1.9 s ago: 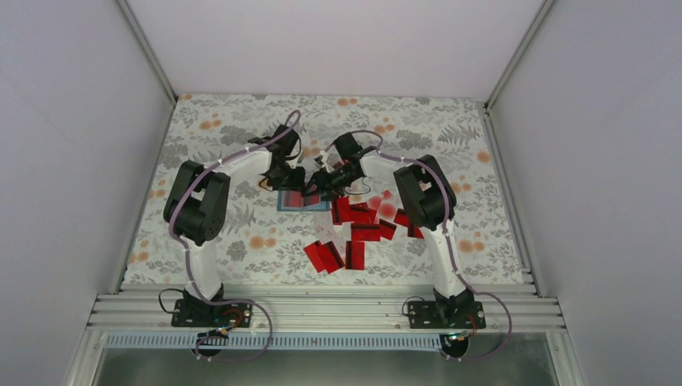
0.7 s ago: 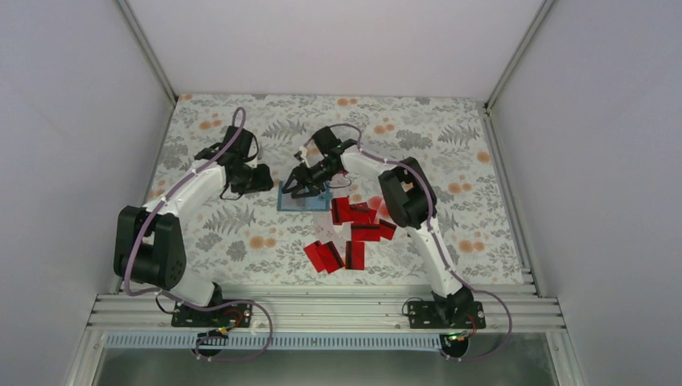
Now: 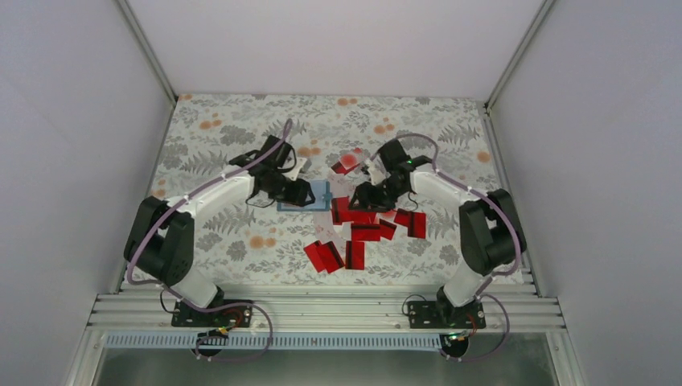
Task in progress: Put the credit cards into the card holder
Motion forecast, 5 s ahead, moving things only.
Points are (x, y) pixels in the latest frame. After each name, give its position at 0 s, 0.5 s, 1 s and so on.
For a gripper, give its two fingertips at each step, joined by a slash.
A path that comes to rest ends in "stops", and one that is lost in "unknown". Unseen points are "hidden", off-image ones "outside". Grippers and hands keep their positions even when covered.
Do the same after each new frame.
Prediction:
red credit card: (341, 210) (341, 210) (341, 210) (341, 210) (341, 210) (341, 211) (340, 212) (340, 212) (340, 212) (339, 198) (333, 179)
robot's left gripper: (301, 198)/(313, 200) (332, 208)/(342, 211) (330, 208)/(335, 209) (332, 211)/(333, 211) (333, 210)/(334, 210) (333, 210)/(334, 210) (333, 210)/(334, 210) (338, 208)/(339, 208) (335, 205)/(335, 205) (313, 181)/(324, 182) (304, 162)/(312, 164)
robot's right gripper: (350, 207)/(364, 209) (367, 212)/(380, 218) (355, 197)/(366, 204) (344, 191)/(355, 197) (339, 195)/(349, 201) (340, 193)/(348, 199) (340, 192)/(345, 198) (336, 210)/(340, 217) (340, 214)/(340, 215) (340, 208)/(341, 209) (330, 173)/(330, 173)

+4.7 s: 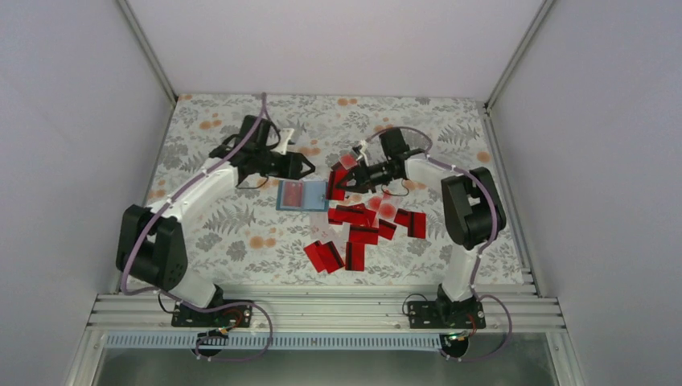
red credit card: (338, 184) (328, 174) (319, 164) (313, 158) (311, 157) (300, 163) (295, 181) (294, 195) (298, 197) stops
robot's left gripper: (302, 167)/(314, 169) (311, 162)/(314, 164) (310, 163)/(311, 164) (306, 160)/(307, 160) (307, 161)/(307, 161) (301, 163)/(301, 163) (290, 195)/(291, 195) (294, 199)/(294, 199) (296, 201)/(296, 201) (298, 199)/(298, 199) (300, 196)/(300, 196)
robot's right gripper: (336, 188)/(336, 188) (319, 167)/(319, 168) (313, 162)/(314, 162) (312, 160)/(313, 161) (311, 160)/(311, 161) (308, 158)/(314, 163) (316, 181)/(327, 186) (318, 190)/(326, 194) stops

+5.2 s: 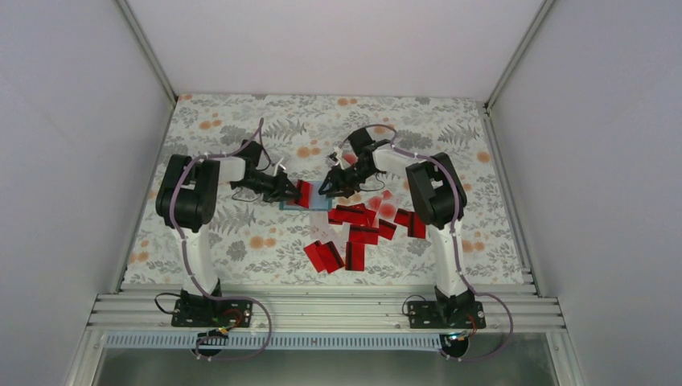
red credit card: (302, 194) (304, 193) (305, 192) (309, 191) (313, 190) (316, 190) (321, 192) stops
robot's left gripper: (301, 196)/(301, 196) (303, 195)/(304, 195) (304, 194)/(305, 193) (309, 193)/(309, 193) (314, 192)/(314, 192) (317, 192)/(317, 192) (322, 192)/(329, 188) (319, 192)/(333, 187) (300, 186)/(325, 183) (283, 181)/(305, 181) (301, 182)/(310, 182)
robot's right gripper: (321, 192)/(328, 195) (328, 191)/(334, 192) (332, 189)/(338, 189) (332, 191)/(337, 191) (332, 191)/(337, 192) (334, 191)/(338, 192) (334, 192)/(339, 193) (333, 193)/(338, 194) (334, 193)/(340, 193) (334, 186)/(346, 187) (327, 186)/(339, 186)

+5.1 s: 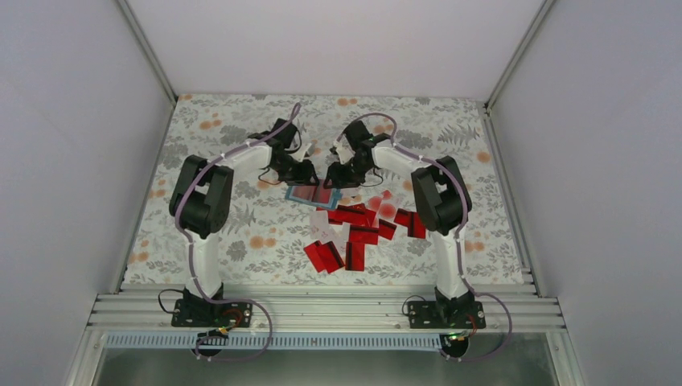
robot's left gripper: (310, 183)/(317, 183) (315, 186)/(321, 185) (316, 185)/(322, 184) (304, 177)/(314, 176) (280, 182)/(298, 182) (286, 181)/(302, 179) (290, 181)/(304, 177) (296, 182)/(310, 177) (300, 176)/(316, 172) (301, 180)/(318, 177) (313, 181)/(323, 179)
robot's right gripper: (325, 187)/(336, 187) (322, 191)/(332, 191) (330, 204)/(340, 204) (333, 207)/(343, 206) (332, 196)/(343, 196) (330, 183)/(341, 186) (328, 184)/(339, 187) (326, 183)/(336, 186) (324, 183)/(333, 186) stops

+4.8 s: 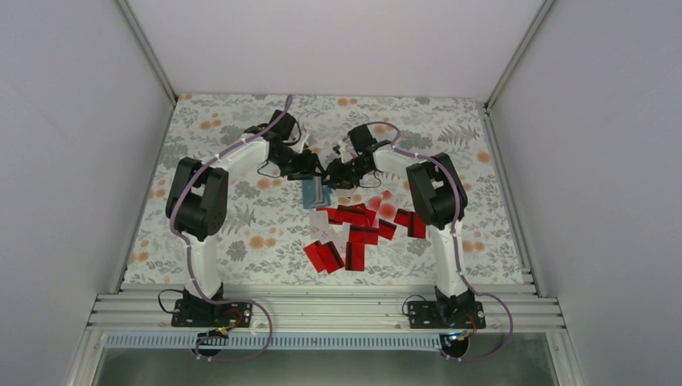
robot's left gripper: (311, 177)/(324, 174) (316, 185)/(318, 184) (316, 187)/(316, 187) (316, 187)/(316, 187) (314, 187)/(315, 186) (299, 189)/(303, 189) (298, 199)/(300, 199) (299, 198)/(302, 197) (303, 187)/(307, 186) (313, 184)/(320, 184) (316, 195)/(320, 195)
robot's right gripper: (320, 183)/(329, 186) (322, 184)/(332, 186) (326, 187)/(336, 187) (329, 194)/(339, 191) (333, 198)/(343, 196) (327, 184)/(337, 184) (323, 183)/(332, 182) (324, 187)/(333, 185) (332, 197)/(333, 196) stops

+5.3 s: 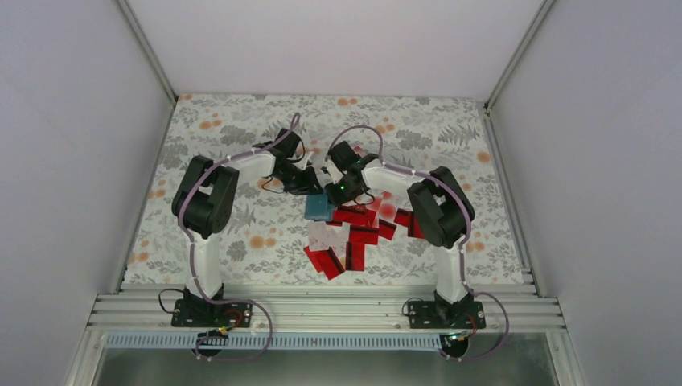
robot's left gripper: (317, 193)/(322, 192) (319, 192)/(323, 191) (315, 189)/(324, 189) (290, 183)/(306, 185) (296, 199)/(310, 200) (307, 194)/(316, 195) (309, 195)/(317, 196) (312, 197)/(322, 199) stops
robot's right gripper: (330, 203)/(336, 201) (330, 213)/(336, 210) (340, 214)/(346, 213) (339, 207)/(344, 207) (340, 201)/(345, 201) (341, 202)/(346, 203) (330, 207)/(334, 208) (330, 209)/(334, 211) (329, 209)/(333, 210) (336, 195)/(340, 196) (341, 209)/(345, 211)

